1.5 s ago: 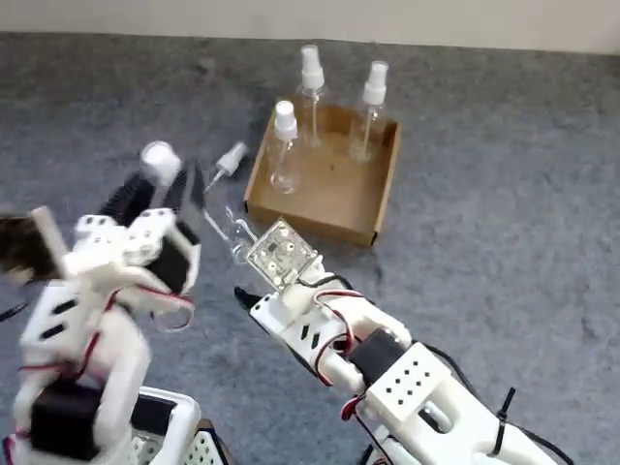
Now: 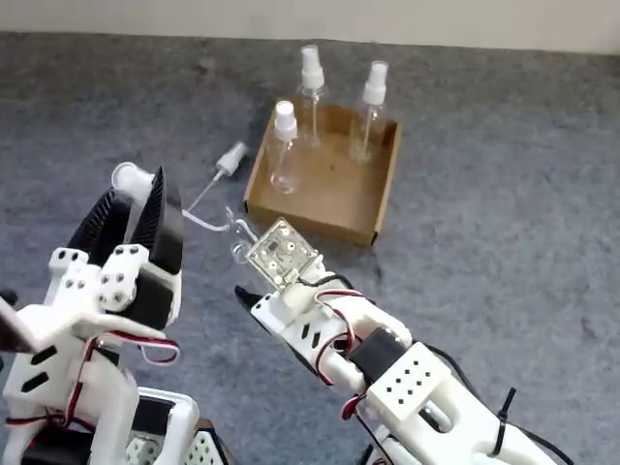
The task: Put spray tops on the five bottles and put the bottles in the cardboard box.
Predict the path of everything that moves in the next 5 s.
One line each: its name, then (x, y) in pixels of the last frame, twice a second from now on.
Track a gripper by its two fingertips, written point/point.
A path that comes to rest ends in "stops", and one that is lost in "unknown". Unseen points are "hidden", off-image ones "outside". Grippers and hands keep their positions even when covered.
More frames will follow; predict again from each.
white spray top with tube: (151, 194) (173, 202) (194, 210) (215, 214) (230, 216) (259, 223) (270, 214) (290, 152) (264, 130) (272, 133) (238, 127)
clear plastic bottle: (260, 259) (258, 252) (256, 246) (257, 248) (262, 255) (287, 264) (292, 260) (302, 201) (280, 174) (286, 177) (253, 178)
left gripper: (115, 184)/(161, 166) (140, 191)/(184, 176) (164, 199)/(208, 187) (191, 203)/(232, 196) (210, 202)/(247, 201) (241, 209)/(279, 213) (245, 224)/(288, 225) (243, 224)/(283, 233) (241, 221)/(279, 238) (239, 213)/(290, 242) (231, 218)/(284, 249)
right gripper: (234, 287)/(271, 246) (229, 276)/(266, 237) (224, 266)/(261, 228) (226, 270)/(263, 231) (232, 280)/(268, 238) (260, 282)/(290, 238) (266, 277)/(306, 242) (275, 211)/(321, 183) (252, 183)/(298, 152) (262, 190)/(306, 157) (224, 185)/(273, 155)

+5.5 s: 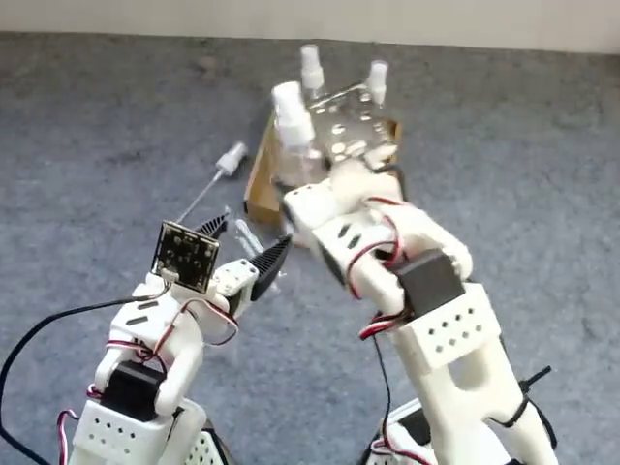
white spray top with tube: (295, 128) (367, 103) (356, 124) (352, 128) (352, 127) (356, 126) (362, 129) stops
clear plastic bottle: (304, 177) (365, 147) (355, 165) (351, 166) (351, 166) (353, 165) (357, 167) stops
left gripper: (229, 213)/(292, 234) (223, 217)/(285, 236) (224, 216)/(287, 234) (224, 216)/(287, 234) (224, 216)/(287, 234) (224, 216)/(287, 234) (224, 216)/(287, 234) (224, 216)/(287, 234) (224, 216)/(287, 234) (195, 211)/(261, 222) (101, 199)/(173, 196)
right gripper: (275, 180)/(326, 156) (340, 140)/(388, 131) (331, 153)/(376, 144) (328, 155)/(372, 146) (328, 153)/(372, 145) (332, 152)/(377, 145) (336, 153)/(390, 147) (339, 153)/(400, 146) (341, 144)/(410, 135) (315, 156)/(386, 136) (244, 241)/(298, 208)

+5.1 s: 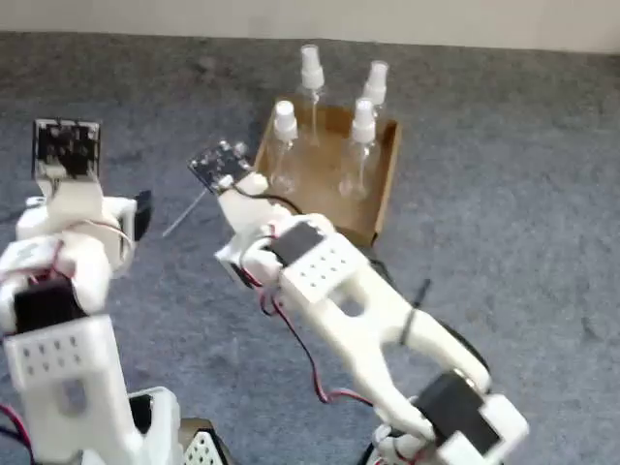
white spray top with tube: (217, 176) (217, 176) (217, 176) (217, 176) (217, 176) (207, 186) (182, 210) (157, 234) (178, 283) (208, 311) (210, 314)
clear plastic bottle: hidden hidden (248, 282) (348, 276) (470, 276) (486, 288) (486, 290) (487, 292) (487, 293) (485, 295) (487, 298)
left gripper: (76, 197)/(148, 192) (56, 228)/(118, 219) (56, 228)/(118, 219) (115, 196)/(173, 197) (183, 156)/(230, 164) (190, 155)/(230, 165) (174, 181)/(206, 189) (157, 206)/(183, 214) (190, 257)/(212, 265) (220, 287)/(243, 296) (223, 290)/(245, 299)
right gripper: (229, 267)/(276, 236) (222, 274)/(270, 246) (229, 302)/(264, 275) (336, 294)/(372, 277) (455, 300)/(495, 298) (467, 310)/(507, 310) (467, 311)/(507, 311) (468, 312)/(507, 312) (468, 312)/(508, 313) (466, 289)/(506, 290) (463, 286)/(504, 290)

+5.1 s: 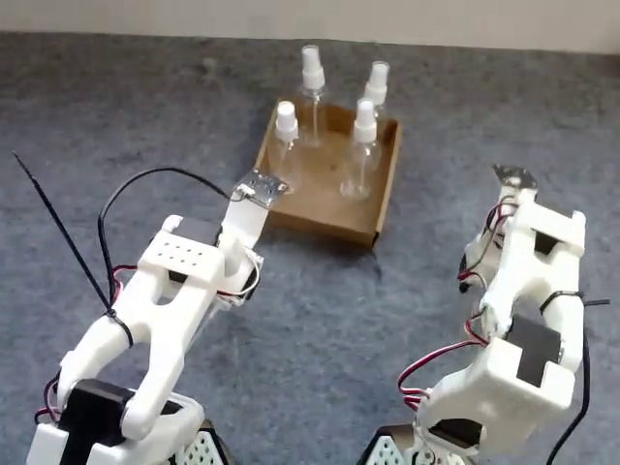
white spray top with tube: (210, 314) (210, 316) (209, 318) (209, 318) (209, 318) (210, 319) (210, 320) (210, 320) (210, 320) hidden (103, 208)
clear plastic bottle: (487, 298) (491, 280) (495, 260) (498, 251) (496, 258) (496, 258) (496, 258) (496, 258) hidden (399, 199) (295, 268)
left gripper: (223, 290)/(245, 299) (222, 293)/(244, 302) (222, 294)/(244, 304) (222, 294)/(244, 304) (222, 294)/(244, 304) (222, 295)/(244, 305) (223, 296)/(245, 306) (223, 296)/(245, 306) (223, 296)/(245, 306) (165, 213)/(195, 217) (69, 189)/(115, 166)
right gripper: (462, 287)/(504, 292) (469, 266)/(509, 271) (476, 244)/(516, 249) (478, 234)/(518, 240) (473, 244)/(513, 251) (474, 250)/(514, 256) (476, 256)/(514, 261) (474, 261)/(513, 266) (473, 264)/(513, 270) (391, 220)/(437, 213) (267, 275)/(307, 246)

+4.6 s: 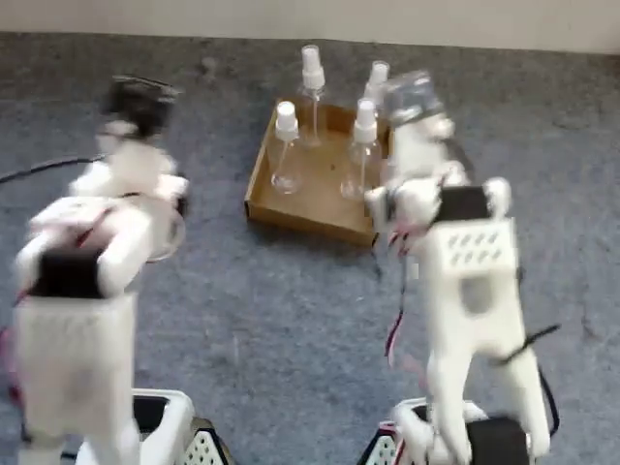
white spray top with tube: hidden (103, 208) (122, 199) (155, 191) (194, 202) (226, 228) (245, 239) (254, 235) (261, 232) (268, 212) (265, 170)
clear plastic bottle: (399, 199) (269, 286) (254, 298) (258, 302) (258, 302) (261, 298) (275, 278) (288, 264) (288, 263) (287, 252) (281, 213)
left gripper: (150, 192)/(182, 195) (48, 188)/(99, 159) (75, 185)/(115, 156) (113, 174)/(154, 151) (161, 184)/(201, 170) (203, 211)/(239, 205) (221, 223)/(255, 220) (226, 224)/(263, 222) (234, 223)/(272, 225) (238, 227)/(286, 239) (235, 235)/(294, 255)
right gripper: (371, 208)/(418, 199) (241, 292)/(279, 258) (227, 309)/(264, 273) (229, 310)/(267, 276) (228, 310)/(267, 276) (231, 309)/(270, 274) (245, 300)/(283, 260) (257, 287)/(296, 247) (260, 284)/(298, 246) (262, 271)/(302, 233) (255, 234)/(299, 197)

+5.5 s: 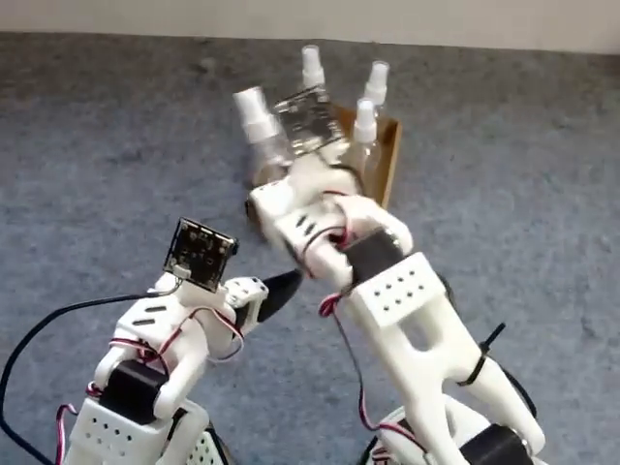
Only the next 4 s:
white spray top with tube: (262, 128) (265, 162) (332, 148) (324, 146) (319, 145) (317, 145) (315, 144) (313, 151) (313, 157)
clear plastic bottle: (276, 174) (278, 204) (323, 191) (320, 186) (318, 183) (316, 182) (314, 181) (314, 185) (314, 187)
left gripper: (232, 242)/(301, 271) (217, 224)/(280, 258) (189, 221)/(246, 231) (163, 215)/(212, 218) (153, 213)/(199, 213) stops
right gripper: (248, 197)/(295, 161) (245, 203)/(295, 179) (293, 166)/(347, 161) (293, 164)/(341, 157) (292, 162)/(339, 154) (290, 160)/(339, 152) (288, 159)/(340, 151) (288, 166)/(343, 155) (289, 171)/(343, 159)

